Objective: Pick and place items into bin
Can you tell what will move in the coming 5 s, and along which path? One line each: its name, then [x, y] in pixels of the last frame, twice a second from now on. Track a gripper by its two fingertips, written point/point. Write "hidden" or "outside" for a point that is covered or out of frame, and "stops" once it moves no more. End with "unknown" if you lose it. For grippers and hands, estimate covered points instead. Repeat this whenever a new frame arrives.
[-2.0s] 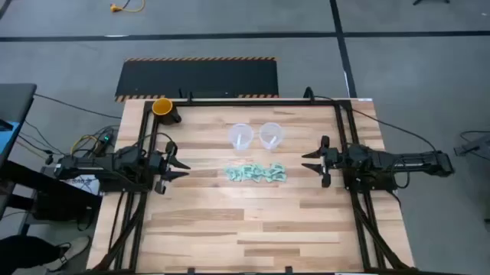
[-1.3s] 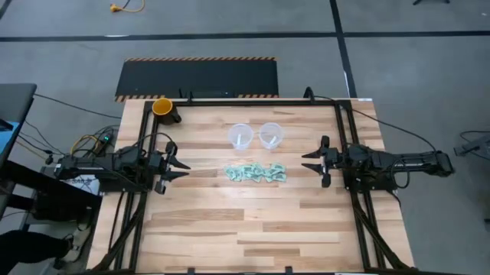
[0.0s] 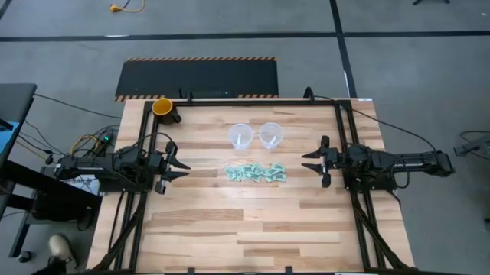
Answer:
robot's right gripper: [302, 164]/[302, 157] [302, 164]/[302, 157] [302, 164]/[302, 157] [302, 164]/[302, 157] [302, 164]/[302, 157] [302, 163]/[302, 157] [303, 159]/[303, 153] [299, 156]/[299, 150] [293, 164]/[293, 158] [285, 170]/[285, 165] [282, 181]/[282, 174]

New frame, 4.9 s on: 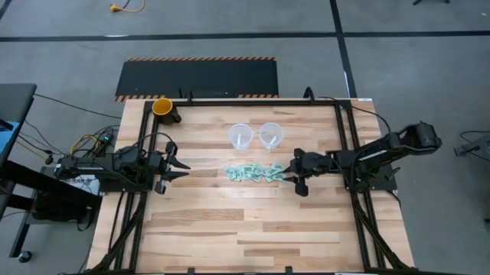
mint green packet: [279, 177] [279, 177] [279, 177] [276, 181] [268, 180] hidden hidden hidden [270, 140] stops
robot's right gripper: [283, 179]/[283, 172] [282, 183]/[282, 175] [282, 182]/[282, 176] [280, 188]/[280, 187] [263, 182]/[263, 182] [261, 155]/[261, 154] [273, 132]/[273, 132] [271, 138]/[273, 135] [275, 159]/[276, 154] [277, 175]/[278, 171] [281, 174]/[282, 170]

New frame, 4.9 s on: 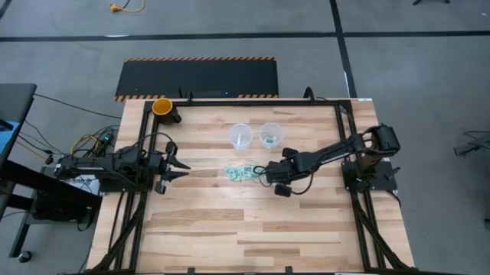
robot's right gripper: [280, 175]/[281, 170] [282, 172]/[283, 167] [282, 170]/[283, 166] [280, 168]/[281, 163] [281, 167]/[281, 163] [286, 167]/[286, 167] [281, 154]/[281, 154] [277, 130]/[277, 130] [276, 129]/[276, 128] [276, 137]/[279, 133] [294, 144]/[295, 138]

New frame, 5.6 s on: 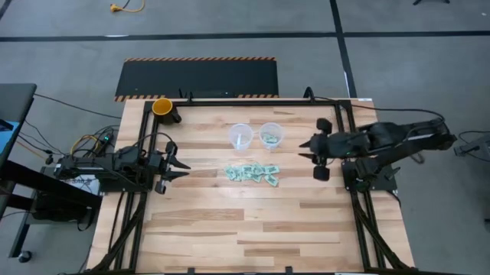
mint green packet: [271, 180] [271, 180] [271, 180] hidden hidden hidden hidden hidden hidden [268, 138] [269, 139]
robot's right gripper: [299, 154]/[300, 147] [291, 168]/[291, 162] [285, 171]/[285, 166] [279, 179]/[278, 174] [274, 187]/[274, 182] [274, 190]/[274, 186] [282, 194]/[282, 194] [272, 159]/[272, 159] [271, 136]/[271, 136] [270, 135]/[270, 133] [281, 139]/[282, 135]

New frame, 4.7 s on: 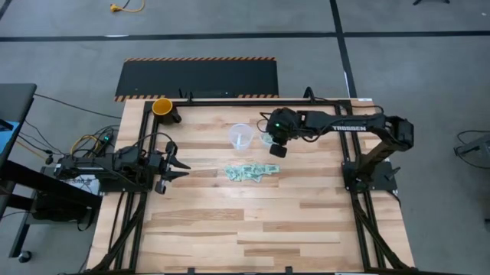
mint green packet: [272, 169] [272, 169] [272, 169] [272, 169] [272, 169] [272, 169] [270, 166] [266, 155] [266, 141] [271, 131] [268, 138]
robot's right gripper: [272, 137]/[273, 133] [282, 139]/[283, 136] [284, 162]/[285, 159] [282, 164]/[283, 161] [278, 170]/[278, 166] [275, 172]/[276, 168] [276, 171]/[276, 170] [269, 167]/[269, 167] [268, 139]/[268, 139] [275, 133]/[276, 131] [269, 153]/[270, 149]

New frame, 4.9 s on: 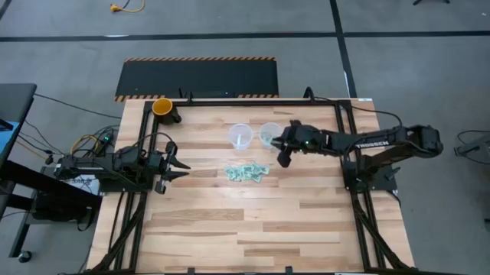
mint green packet: [262, 170] [262, 170] [261, 170] [260, 169] [260, 169] [264, 168] [270, 150] [273, 136] [271, 138] stops
robot's right gripper: [271, 143]/[273, 139] [267, 167]/[267, 164] [264, 172]/[265, 169] [264, 170]/[264, 169] [263, 170]/[263, 169] [271, 170]/[271, 170] [275, 147]/[275, 147] [278, 136]/[278, 135] [277, 137]/[279, 134] [270, 146]/[272, 142] [269, 158]/[270, 154]

